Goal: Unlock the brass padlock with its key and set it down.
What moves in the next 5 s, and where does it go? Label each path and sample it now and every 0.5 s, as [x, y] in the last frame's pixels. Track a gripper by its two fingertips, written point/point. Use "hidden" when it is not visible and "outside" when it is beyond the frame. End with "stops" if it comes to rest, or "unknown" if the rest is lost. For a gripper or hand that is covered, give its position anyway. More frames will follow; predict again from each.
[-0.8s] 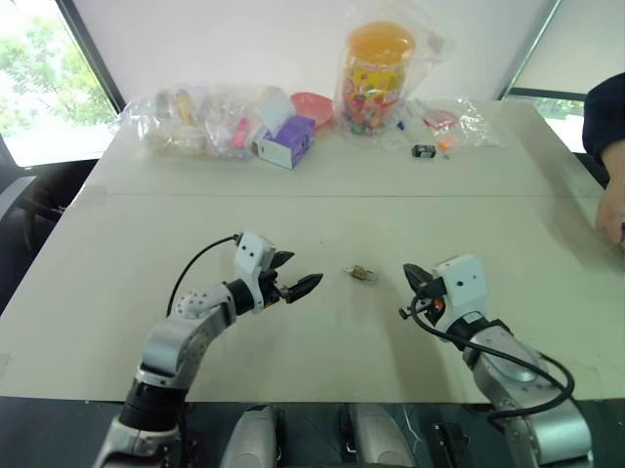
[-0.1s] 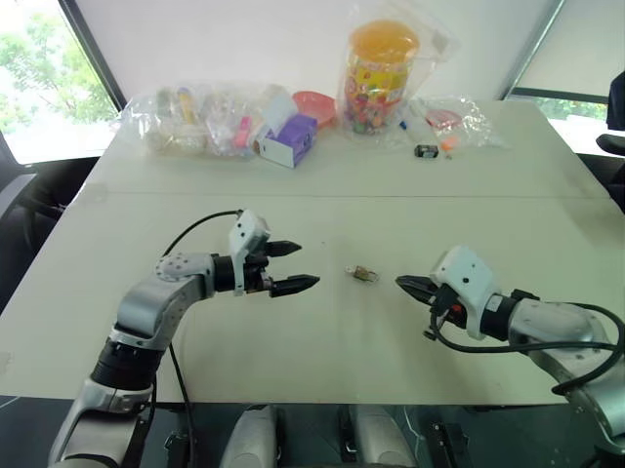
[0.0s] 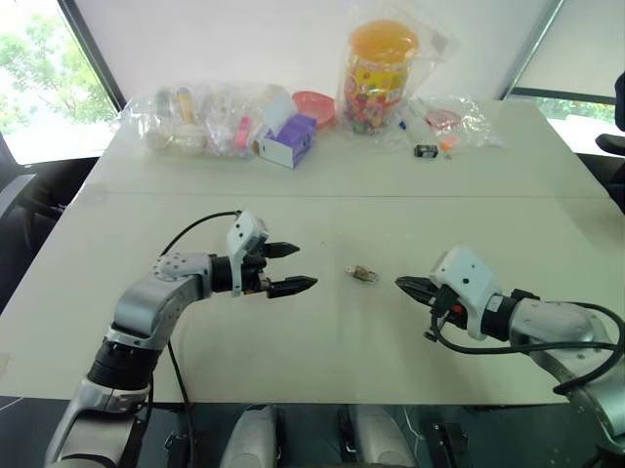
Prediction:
brass padlock with key: [361, 273] [361, 273] [361, 273] [360, 272] [353, 259] [349, 252] [350, 254] [350, 254] [351, 254] [354, 250] [350, 248]
left gripper: [300, 249]/[317, 280] [300, 249]/[317, 281] [299, 249]/[316, 282] [296, 248]/[314, 282] [305, 244]/[321, 274] [317, 240]/[328, 264] [326, 240]/[334, 254] [333, 244]/[339, 256] [339, 250]/[340, 253] [343, 244]/[344, 247] [336, 234]/[345, 244]
right gripper: [396, 279]/[394, 282] [386, 266]/[376, 287] [375, 255]/[359, 290] [362, 261]/[353, 282] [348, 260]/[347, 255] [343, 259]/[344, 241] [344, 261]/[344, 243] [344, 262]/[344, 244] [344, 262]/[345, 244] [346, 258]/[349, 240] [340, 255]/[344, 238]

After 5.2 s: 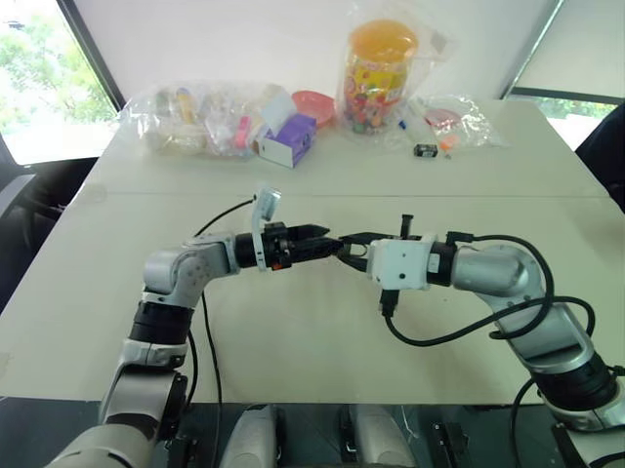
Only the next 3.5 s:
brass padlock with key: [347, 249] [347, 249] [344, 254] [342, 260] [339, 255] [341, 252] [354, 253] [363, 254]
left gripper: [330, 230]/[344, 244] [334, 238]/[350, 253] [341, 246]/[347, 253] [343, 251]/[345, 255] [340, 246]/[342, 251] [342, 242]/[344, 247] [356, 243]/[358, 247] [367, 244]/[368, 248]
right gripper: [336, 255]/[339, 238] [338, 256]/[339, 238] [336, 262]/[338, 237] [336, 265]/[339, 230] [342, 249]/[342, 239] [352, 243]/[350, 248] [377, 266]/[375, 269] [394, 279]/[393, 282]

